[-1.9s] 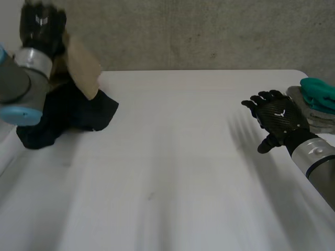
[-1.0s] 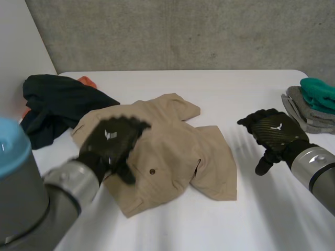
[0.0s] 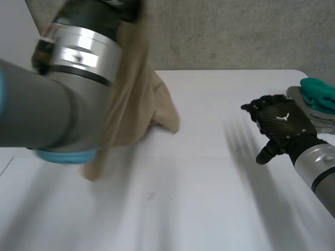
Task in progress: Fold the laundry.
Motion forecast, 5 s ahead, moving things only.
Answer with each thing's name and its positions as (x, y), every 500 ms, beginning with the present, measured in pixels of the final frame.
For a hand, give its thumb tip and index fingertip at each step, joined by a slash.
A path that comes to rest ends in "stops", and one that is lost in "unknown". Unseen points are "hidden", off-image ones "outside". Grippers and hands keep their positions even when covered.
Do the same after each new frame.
tan shorts: (128, 97) (174, 166) (182, 169) (181, 155) (180, 130) (179, 64) (185, 62) (202, 159) (204, 163) (212, 144) (210, 144)
left robot hand: (133, 18)/(137, 0) (191, 128)/(216, 85) (170, 149)/(193, 112) (130, 149)/(144, 124) (97, 149)/(105, 133) outside outside (115, 201)/(129, 180) (140, 142)/(156, 115) (165, 106)/(184, 64) (163, 123)/(184, 75)
right robot hand: (259, 161)/(242, 107) (290, 148)/(275, 95) (290, 142)/(277, 100) (283, 139)/(271, 111) (277, 136)/(266, 119) outside outside (273, 199)/(253, 182) (282, 164)/(268, 139) (273, 133)/(266, 97) (257, 168)/(251, 154)

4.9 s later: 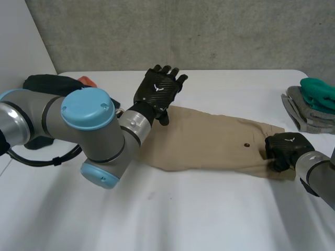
tan shorts: (212, 144) (201, 146) (195, 150) (194, 153) (194, 153) (208, 136) (279, 56) (315, 83) (322, 94) stops
dark navy shorts: (64, 110) (64, 110) (64, 110) (64, 110) (64, 110) (64, 110) (64, 110) (64, 110) (64, 110) (86, 98) (114, 82)
left robot hand: (165, 123)/(186, 76) (157, 120)/(176, 70) (169, 128)/(183, 78) (176, 141)/(189, 93) (184, 147)/(212, 96) (207, 142)/(261, 82) (208, 123)/(263, 56) (208, 130)/(260, 65) (209, 113)/(257, 41) (178, 94)/(212, 37) (140, 76)/(156, 40)
right robot hand: (272, 167)/(267, 153) (197, 173)/(185, 158) (201, 159)/(186, 125) (233, 151)/(216, 106) (231, 162)/(211, 118) (222, 159)/(204, 119) (304, 68)/(296, 39) outside outside outside outside

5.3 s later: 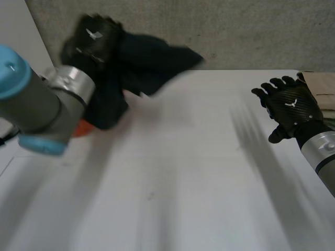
dark navy shorts: (131, 73) (141, 127) (152, 180) (174, 169) (196, 158) (195, 165) (194, 167) (166, 82) (175, 92) (195, 131) (205, 136)
orange towel: (86, 114) (101, 118) (115, 121) (85, 109) (56, 97) (52, 100) stops
left robot hand: (116, 65)/(123, 42) (103, 105)/(114, 73) (89, 145)/(105, 104) (54, 115)/(61, 83) (20, 85)/(17, 62) (96, 129)/(106, 87) (159, 156)/(173, 131) (193, 99)/(206, 79) (188, 101)/(202, 82) (174, 124)/(190, 104) (165, 137)/(183, 117)
right robot hand: (271, 140)/(252, 91) (226, 153)/(207, 104) (182, 166)/(161, 117) (201, 143)/(185, 111) (221, 120)/(208, 105) (221, 140)/(192, 99) (258, 154)/(236, 101) (269, 149)/(251, 94) (263, 139)/(245, 97) (255, 129)/(238, 104) (250, 123)/(234, 109)

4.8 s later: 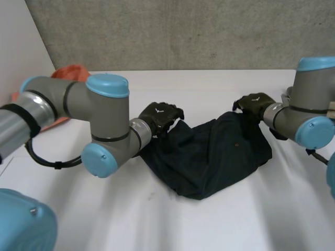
dark navy shorts: (207, 154) (202, 109) (197, 65) (192, 46) (184, 119) (186, 132) (187, 139) (190, 171) (203, 153) (204, 151) (202, 150)
left robot hand: (165, 137)/(183, 117) outside outside outside (115, 150)/(124, 127) (116, 176)/(129, 135) (122, 165)/(133, 143) (135, 157)/(146, 138) (162, 101)/(175, 71) (168, 107)/(189, 61) (161, 113)/(183, 65)
right robot hand: (250, 123)/(234, 109) outside outside outside (242, 150)/(232, 131) (244, 168)/(232, 151) (246, 172)/(234, 154) (259, 191)/(244, 173) (265, 137)/(253, 113) (269, 141)/(261, 114) (252, 159)/(239, 134)

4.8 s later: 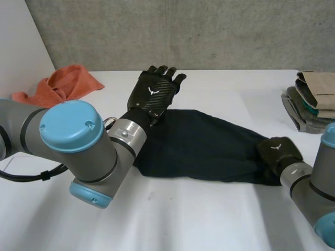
dark navy shorts: (204, 149) (198, 151) (193, 153) (190, 153) (189, 154) (187, 144) (280, 43) (305, 70) (325, 92) stops
left robot hand: (161, 119)/(185, 76) (162, 103)/(180, 48) (165, 119)/(178, 66) (173, 142)/(189, 98) (193, 121)/(232, 63) (195, 135)/(239, 79) (195, 109)/(238, 40) (203, 119)/(247, 52) (208, 117)/(250, 49) (172, 79)/(193, 12) (45, 98)/(47, 61)
right robot hand: (267, 168)/(259, 153) (228, 146)/(210, 105) (212, 145)/(195, 95) (222, 159)/(211, 117) (209, 192)/(194, 142) (204, 165)/(194, 133) (309, 47)/(298, 18) outside outside outside (266, 121)/(250, 68)

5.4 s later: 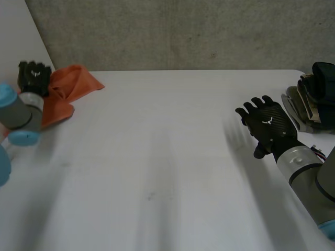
orange towel: (52, 101) (52, 101) (55, 93) (91, 82) (182, 147) (184, 152) (211, 132) (238, 112) (227, 124) (216, 136) (204, 145)
left robot hand: (48, 95)/(50, 73) (97, 84)/(100, 35) (52, 98)/(54, 74) (88, 62)/(86, 40) (179, 160)/(187, 120) (143, 195)/(159, 139) (140, 137)/(146, 96) (137, 79)/(133, 54) (146, 96)/(146, 73) (155, 113)/(159, 92) (148, 125)/(153, 104)
right robot hand: (257, 156)/(237, 110) (259, 158)/(238, 111) (257, 160)/(237, 113) (262, 157)/(243, 110) (274, 146)/(256, 99) (251, 149)/(222, 110) (261, 93)/(241, 66) (270, 37)/(260, 22) (265, 62)/(256, 48) (261, 87)/(251, 73) (254, 111)/(245, 95)

